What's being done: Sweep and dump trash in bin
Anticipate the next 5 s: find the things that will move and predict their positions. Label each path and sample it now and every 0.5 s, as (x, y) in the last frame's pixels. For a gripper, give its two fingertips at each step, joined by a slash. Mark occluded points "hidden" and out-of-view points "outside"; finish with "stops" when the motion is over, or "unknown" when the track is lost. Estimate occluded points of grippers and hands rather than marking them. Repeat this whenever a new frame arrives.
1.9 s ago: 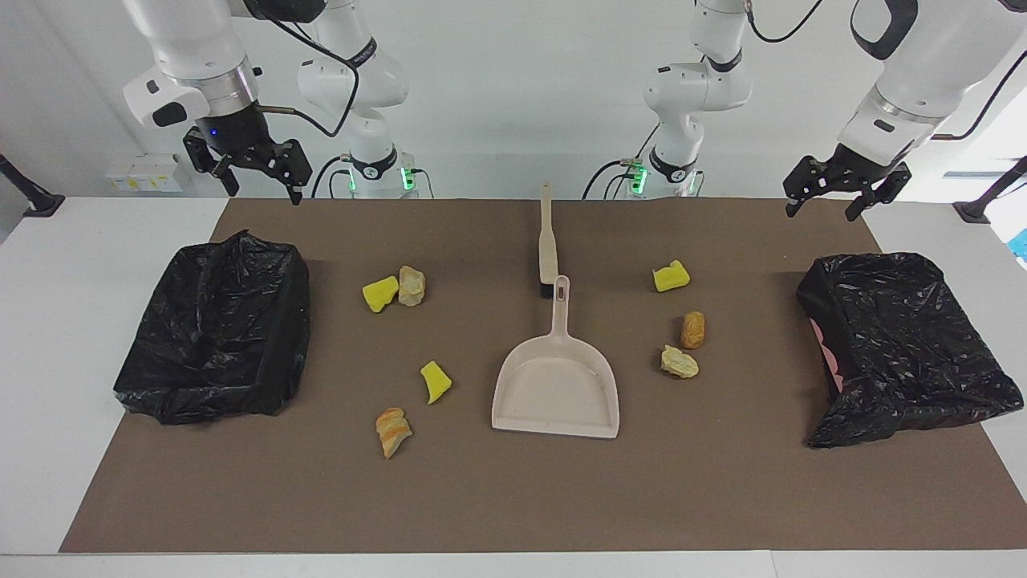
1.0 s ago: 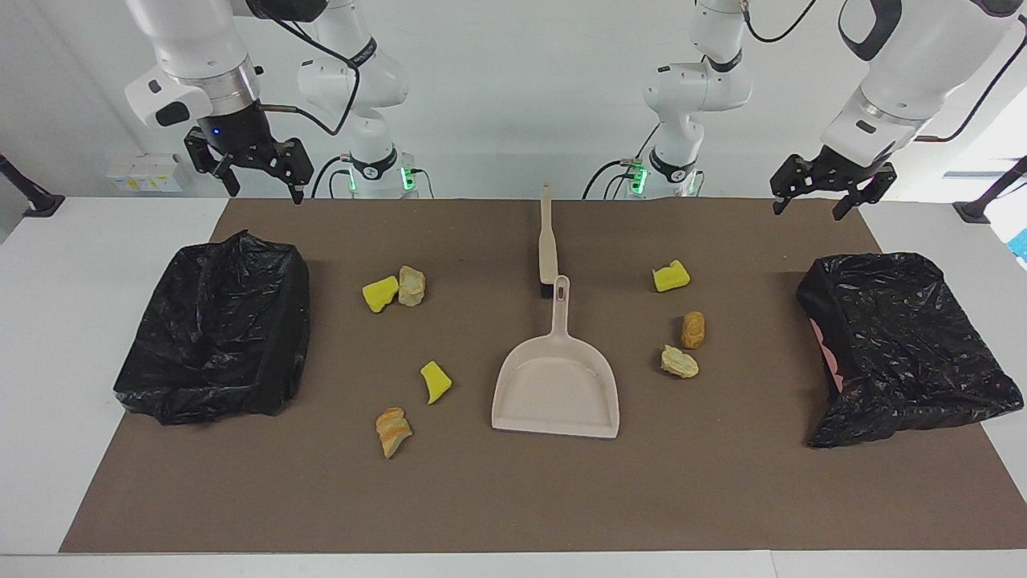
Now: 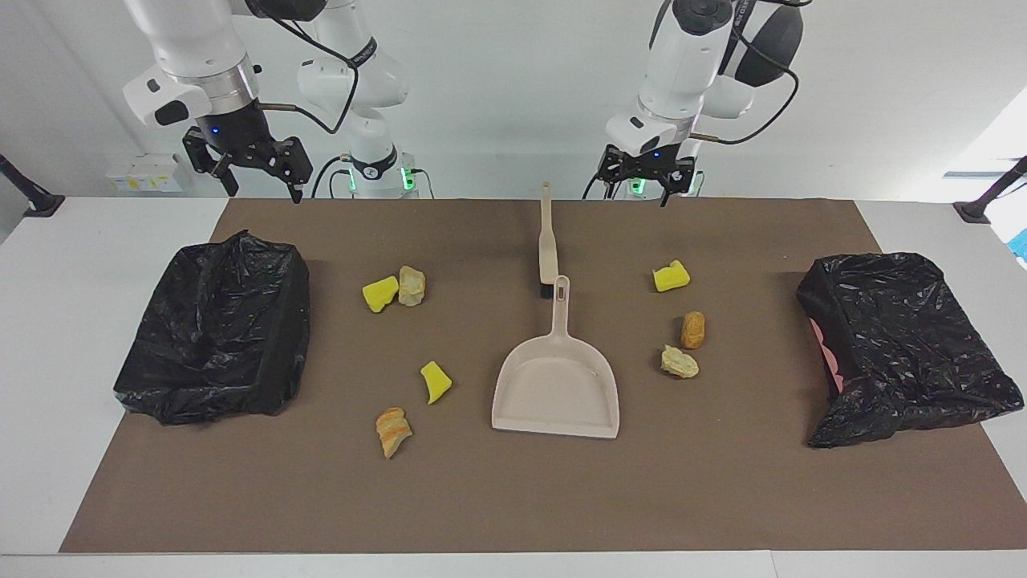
beige hand brush: (547, 249) (547, 249) (547, 249) (547, 249) (556, 247) (574, 248) (629, 260) (681, 266) (688, 253) (683, 265) (693, 289)
yellow sponge chunk: (671, 276) (671, 276) (671, 276) (671, 276) (671, 276) (671, 276) (671, 276) (671, 276) (671, 277) (672, 289) (676, 316)
robot's left gripper: (614, 196)/(663, 203) (564, 193)/(606, 203) (536, 214)/(574, 223) (529, 218)/(563, 225) (547, 219)/(558, 221) (570, 215)/(580, 216) (615, 227)/(627, 225) (651, 233)/(661, 228) (651, 229)/(658, 221) (641, 248)/(647, 241) (653, 278)/(659, 271)
robot's right gripper: (237, 192)/(296, 199) (240, 193)/(299, 199) (242, 196)/(303, 197) (247, 197)/(307, 197) (273, 207)/(332, 205) (348, 245)/(404, 245) (426, 271)/(479, 271) (504, 294)/(551, 294) (533, 300)/(577, 301) stops

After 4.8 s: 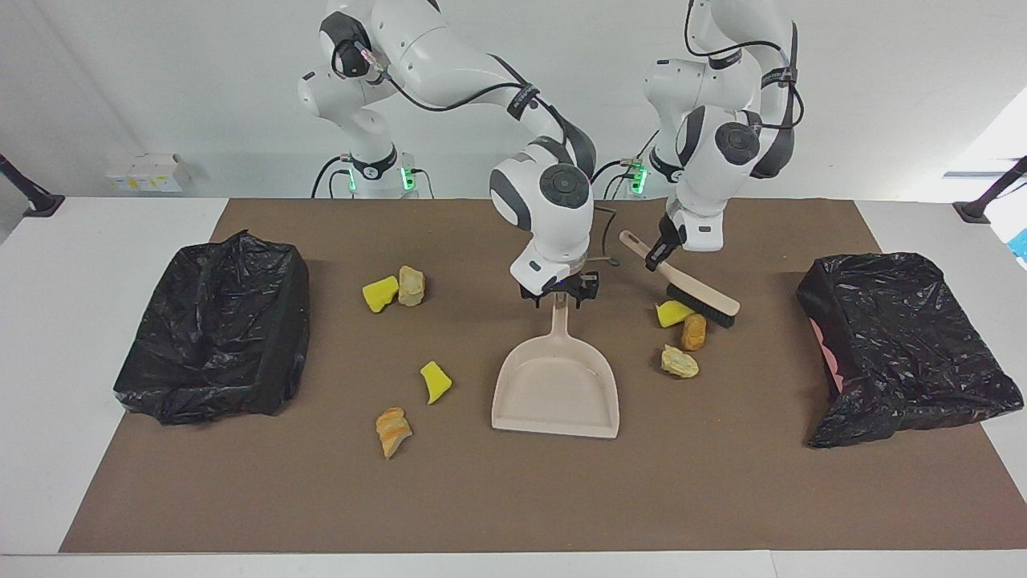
beige dustpan: (557, 379) (557, 379) (559, 378) (562, 372) (554, 357) (533, 329) (530, 321) stops
beige hand brush: (688, 284) (703, 298) (724, 305) (737, 312) (721, 323) (695, 323) (670, 316) (632, 305) (580, 291) (546, 286) (574, 290)
yellow sponge chunk: (674, 311) (680, 327) (668, 321) (668, 321) (667, 321) (654, 316) (639, 307) (601, 296) (570, 286) (556, 288) (542, 294)
brown nugget: (693, 331) (696, 342) (696, 342) (696, 342) (694, 342) (672, 337) (650, 331) (613, 325) (546, 324) (517, 326) (513, 318)
pale bread piece: (679, 361) (679, 361) (679, 361) (679, 361) (678, 361) (669, 364) (647, 360) (611, 358) (580, 352) (561, 349) (578, 354)
robot's left gripper: (650, 269)/(656, 262) (664, 278)/(671, 272) (690, 275)/(699, 272) (723, 277)/(734, 277) (713, 287)/(725, 288) (685, 288)/(696, 289) (660, 282)/(671, 282) (630, 275)/(641, 275) (566, 263)/(576, 263) (531, 253)/(542, 254) (556, 255)/(567, 255)
robot's right gripper: (539, 305)/(575, 305) (542, 306)/(571, 306) (549, 307)/(564, 307) (523, 304)/(538, 299) (482, 319)/(491, 308) (458, 327)/(459, 314) (457, 321)/(458, 308) stops

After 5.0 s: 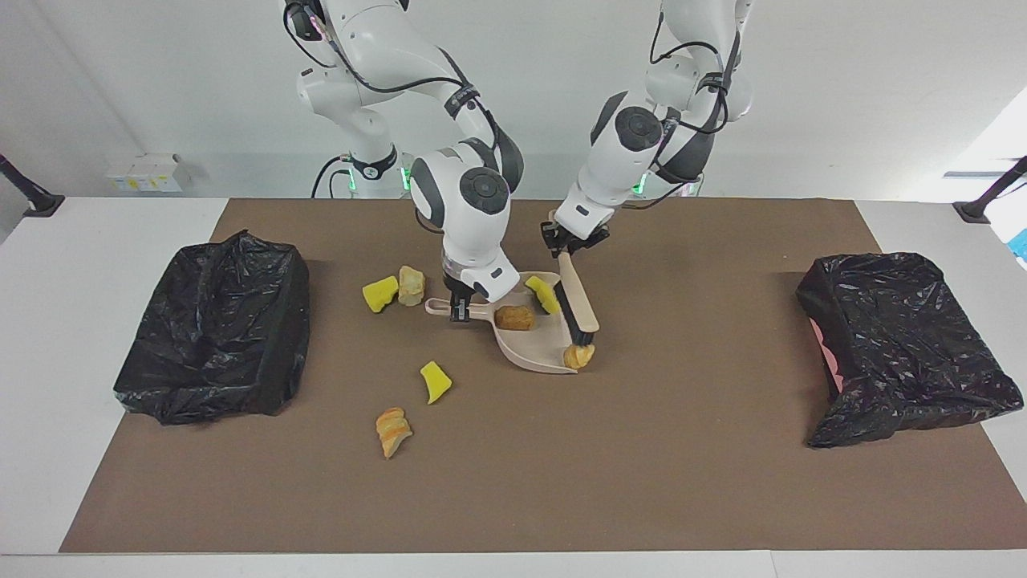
beige dustpan: (526, 320) (526, 320) (525, 320) (525, 320) (525, 320) (511, 333) (495, 338) (370, 313) (244, 290) (190, 289) (177, 284)
beige hand brush: (573, 291) (599, 273) (626, 319) (614, 331) (577, 315) (610, 320) (612, 316) (571, 277) (555, 263) stops
yellow sponge chunk: (542, 294) (533, 297) (533, 297) (533, 296) (534, 294) (526, 306) (514, 310) (396, 285) (278, 262) (227, 266) (216, 263)
brown nugget: (513, 318) (513, 318) (513, 318) (513, 316) (512, 312) (501, 321) (486, 326) (361, 299) (240, 274) (187, 271) (180, 267)
pale bread piece: (578, 353) (603, 370) (603, 371) (586, 360) (541, 329) (524, 338) (508, 345) (381, 321) (257, 296) (202, 297) (191, 296)
robot's left gripper: (555, 255)/(565, 255) (579, 239)/(590, 238) (619, 290)/(630, 288) (594, 292)/(605, 294) (575, 274)/(585, 278) (605, 288)/(616, 289) (573, 265)/(584, 264) (542, 235)/(552, 234) (536, 235)/(558, 233) (555, 258)/(593, 251) (619, 279)/(661, 275)
robot's right gripper: (455, 319)/(455, 306) (455, 319)/(455, 306) (454, 319)/(455, 306) (453, 317)/(454, 305) (453, 317)/(454, 305) (444, 325)/(446, 312) (389, 322)/(394, 309) (271, 293)/(279, 279) (156, 268)/(167, 256) (75, 246)/(88, 234) (84, 246)/(95, 234)

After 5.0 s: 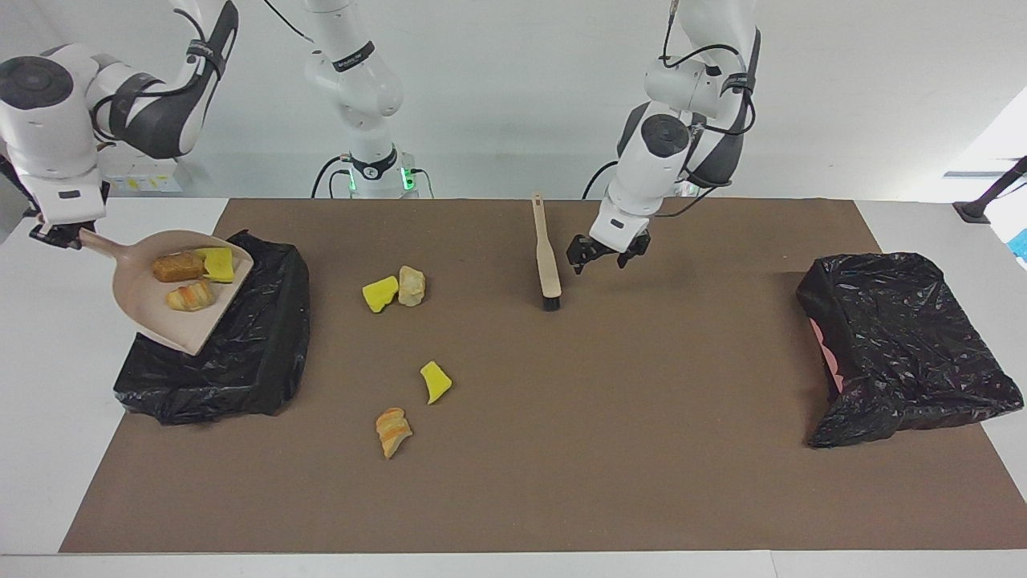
beige dustpan: (177, 284) (180, 278) (174, 273) (188, 270) (281, 309) (334, 341) (425, 389) (538, 411) (561, 409) stops
yellow sponge chunk: (215, 263) (260, 268) (261, 270) (258, 271) hidden (258, 271) stops
brown nugget: (178, 267) (241, 282) (241, 284) (236, 289) hidden (236, 289) stops
pale bread piece: (189, 295) (232, 306) (232, 308) (229, 313) hidden (229, 313) stops
robot's left gripper: (616, 279)/(659, 275) (708, 278)/(755, 279) (776, 251)/(825, 252) (792, 235)/(845, 235) (794, 226)/(848, 227) stops
robot's right gripper: (83, 247)/(95, 234) (99, 224)/(110, 212) (59, 193)/(72, 181) (104, 194)/(117, 183) (211, 232)/(228, 225) (337, 273)/(355, 270) (452, 317)/(469, 317) (540, 333)/(555, 333) (552, 327)/(567, 327) stops

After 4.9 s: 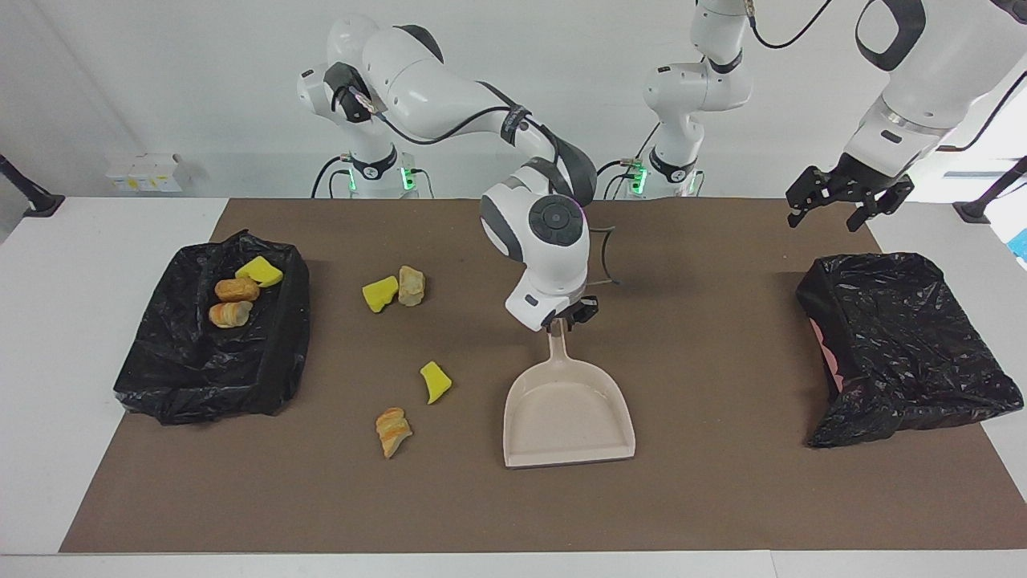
beige dustpan: (566, 409) (566, 409) (566, 409) (566, 409) (566, 409) (566, 409) (567, 409) (568, 409) (571, 407) (582, 391) (575, 379)
beige hand brush: hidden hidden (547, 260) (547, 260) (547, 260) hidden (511, 251) (445, 252) (383, 253) (369, 254) (377, 259)
robot's left gripper: (794, 223)/(849, 226) (766, 225)/(822, 231) (707, 256)/(762, 264) (615, 296)/(665, 302) (562, 326)/(610, 330) (529, 334)/(572, 336) (534, 334)/(573, 335) (544, 333)/(561, 333) (559, 330)/(574, 330) (601, 309)/(616, 313) (628, 309)/(638, 321)
robot's right gripper: (548, 327)/(567, 326) (536, 271)/(562, 269) (526, 217)/(552, 214) (524, 212)/(553, 210) (524, 215)/(549, 213) (533, 214)/(543, 213) (519, 204)/(529, 206) (460, 203)/(470, 208) (406, 206)/(416, 212) (384, 205)/(394, 210) (403, 207)/(414, 211)

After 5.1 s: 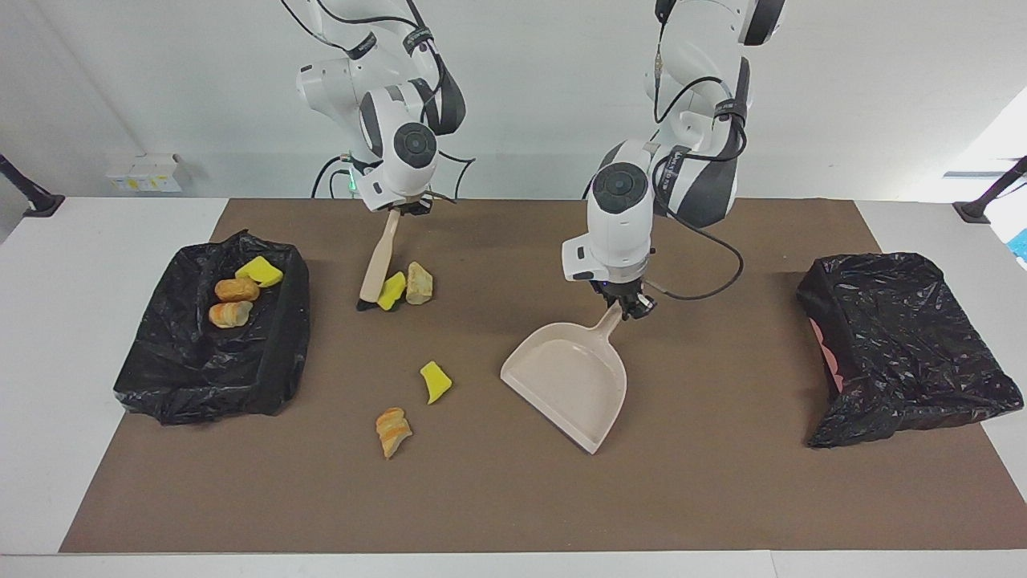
beige dustpan: (571, 376) (565, 355) (550, 326) (530, 302) (529, 301) (542, 317) (542, 327) stops
beige hand brush: (380, 260) (402, 261) (443, 264) (502, 263) (513, 269) (471, 295) (423, 335) (375, 377) (362, 412) (402, 391) (452, 364)
yellow sponge chunk: (391, 291) (412, 288) (453, 290) (511, 298) (529, 319) (533, 333) (538, 345) stops
pale bread piece: (419, 283) (433, 283) (473, 285) (529, 290) (538, 303) (554, 318) (558, 326) stops
yellow sponge wedge: (435, 380) (435, 380) (435, 380) (435, 380) (435, 380) (435, 380) (435, 380) (435, 380) (435, 380) (449, 372) (478, 355)
orange croissant piece: (391, 430) (391, 430) (391, 430) (391, 430) (391, 430) (391, 430) (391, 430) (391, 430) (394, 429) (425, 413) (475, 385)
robot's left gripper: (638, 311)/(647, 323) (638, 308)/(643, 322) (602, 292)/(604, 304) (593, 283)/(593, 294) (598, 287)/(599, 298) (609, 295)/(613, 306) stops
robot's right gripper: (412, 207)/(422, 210) (434, 211)/(444, 214) (475, 214)/(485, 217) (523, 208)/(533, 209) (513, 214)/(524, 213) (467, 239)/(479, 239) (376, 293)/(389, 291) (338, 339)/(352, 337) (354, 341)/(368, 339) (403, 317)/(416, 316) (479, 280)/(490, 278)

